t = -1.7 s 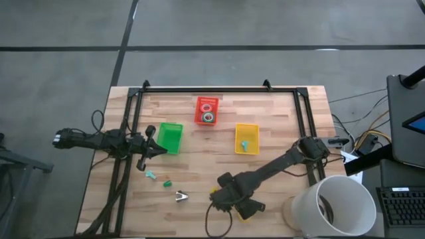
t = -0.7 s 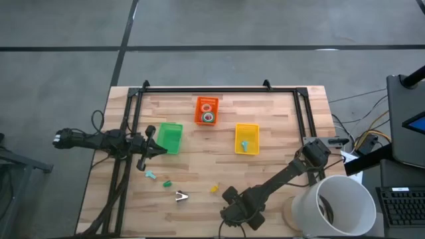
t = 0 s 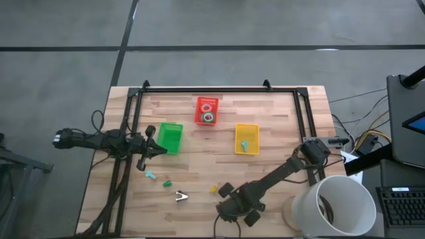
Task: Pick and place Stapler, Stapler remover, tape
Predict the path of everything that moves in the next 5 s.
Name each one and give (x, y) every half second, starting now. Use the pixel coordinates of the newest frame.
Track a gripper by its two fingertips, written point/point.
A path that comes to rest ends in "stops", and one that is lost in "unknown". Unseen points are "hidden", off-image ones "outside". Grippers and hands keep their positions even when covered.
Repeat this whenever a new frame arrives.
robot's right gripper: (235, 209)/(234, 208) (228, 208)/(226, 206) (223, 202)/(221, 200) (215, 187)/(214, 185) (208, 153)/(207, 151) (198, 109)/(198, 107) (204, 93)/(205, 92) (204, 98)/(205, 96) (205, 101)/(206, 99) (206, 103)/(207, 100) (204, 106)/(206, 99)

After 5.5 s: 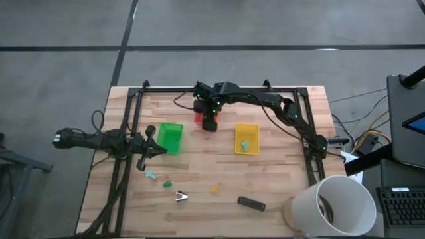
black stapler: (252, 204) (252, 204) (252, 204) (252, 204) (252, 204) (251, 203) (251, 201) (250, 198) (244, 197) (232, 197) (219, 192)
robot's left gripper: (167, 151)/(167, 152) (167, 151)/(167, 152) (167, 151)/(167, 152) (167, 151)/(167, 152) (167, 151)/(167, 152) (167, 151)/(167, 152) (167, 151)/(167, 152) (167, 151)/(167, 152) (167, 151)/(167, 152) (167, 151)/(167, 152) (160, 141)/(160, 142)
robot's right gripper: (203, 124)/(204, 117) (214, 156)/(212, 149) (223, 182)/(219, 175) (239, 186)/(236, 178) (253, 196)/(252, 188) (251, 205)/(251, 197) (251, 209)/(251, 199) (253, 208)/(253, 200) (247, 205)/(246, 199) (233, 201)/(232, 195) (221, 195)/(220, 190)

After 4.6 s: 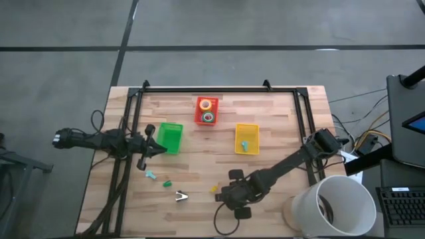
black stapler: (229, 197) (216, 191) (207, 180) (210, 167) (211, 163) (211, 161) (209, 160) (209, 160) (209, 160) (208, 160) (206, 157)
robot's left gripper: (167, 150)/(167, 151) (161, 141)/(160, 142) (176, 146)/(175, 147) (191, 146)/(189, 155) (205, 155)/(203, 164) (209, 156)/(207, 165) (210, 156)/(208, 164) (210, 156)/(208, 164) (210, 156)/(208, 163) (209, 157)/(208, 163) (208, 151)/(208, 158)
robot's right gripper: (231, 200)/(231, 194) (219, 194)/(218, 188) (211, 184)/(210, 178) (212, 172)/(212, 166) (215, 168)/(216, 162) (214, 166)/(215, 160) (212, 165)/(212, 160) (211, 165)/(212, 160) (211, 165)/(212, 158) (214, 170)/(215, 158) (221, 178)/(221, 165)

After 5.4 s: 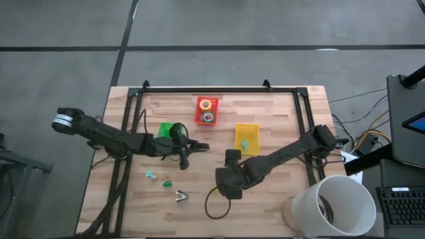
black stapler: (197, 147) (187, 142) (177, 138) stops
silver and black staple remover: (181, 196) (181, 196) (181, 196) (181, 196) (181, 196) (181, 196) (181, 196) (181, 196) (181, 196) (181, 195) (189, 184)
robot's left gripper: (198, 141)/(199, 147) (173, 124)/(177, 129) (168, 126)/(172, 129) (170, 130)/(176, 133) (172, 133)/(179, 137) (182, 146)/(187, 153) (182, 168)/(184, 177) (180, 177)/(181, 186) (181, 185)/(182, 193) (181, 187)/(182, 192) (188, 181)/(188, 181)

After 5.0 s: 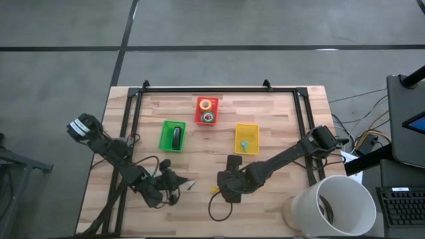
silver and black staple remover: (189, 184) (201, 172) (207, 159) (209, 165) (212, 168) (212, 169) (212, 171) (225, 158) (233, 149) (241, 141) (247, 134)
robot's left gripper: (188, 181)/(188, 181) (195, 169)/(195, 169) (202, 153)/(202, 153) (203, 162)/(204, 162) (207, 164)/(207, 164) (207, 163)/(207, 164) (207, 163)/(207, 166) (206, 156)/(208, 165) stops
robot's right gripper: (224, 182)/(225, 172) (219, 187)/(218, 176) (218, 184)/(217, 174) (218, 180)/(217, 171) (215, 181)/(214, 172) (214, 179)/(213, 175) (214, 177)/(214, 177) (226, 164)/(226, 164) (241, 147)/(241, 147) (252, 138)/(252, 138) (248, 140)/(249, 139)

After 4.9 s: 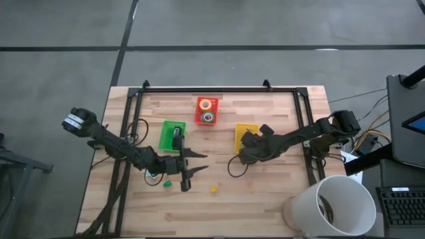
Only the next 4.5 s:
teal staple remover: (150, 175) (150, 175) hidden hidden hidden hidden hidden hidden (177, 169) (191, 161)
robot's left gripper: (207, 155)/(208, 164) (207, 157)/(208, 166) (194, 169)/(195, 175) (164, 165)/(165, 168) (151, 163)/(154, 168) (148, 165)/(150, 171) (149, 171)/(151, 175) (150, 173)/(150, 173) (170, 172)/(170, 172) (191, 162)/(191, 162)
robot's right gripper: (249, 139)/(249, 139) (246, 145)/(248, 141) (239, 164)/(241, 158) (237, 168)/(239, 164) (237, 166)/(238, 163) (236, 167)/(237, 164) (237, 167)/(237, 164) (236, 167)/(237, 164) (237, 167)/(237, 164) (233, 169)/(233, 167)

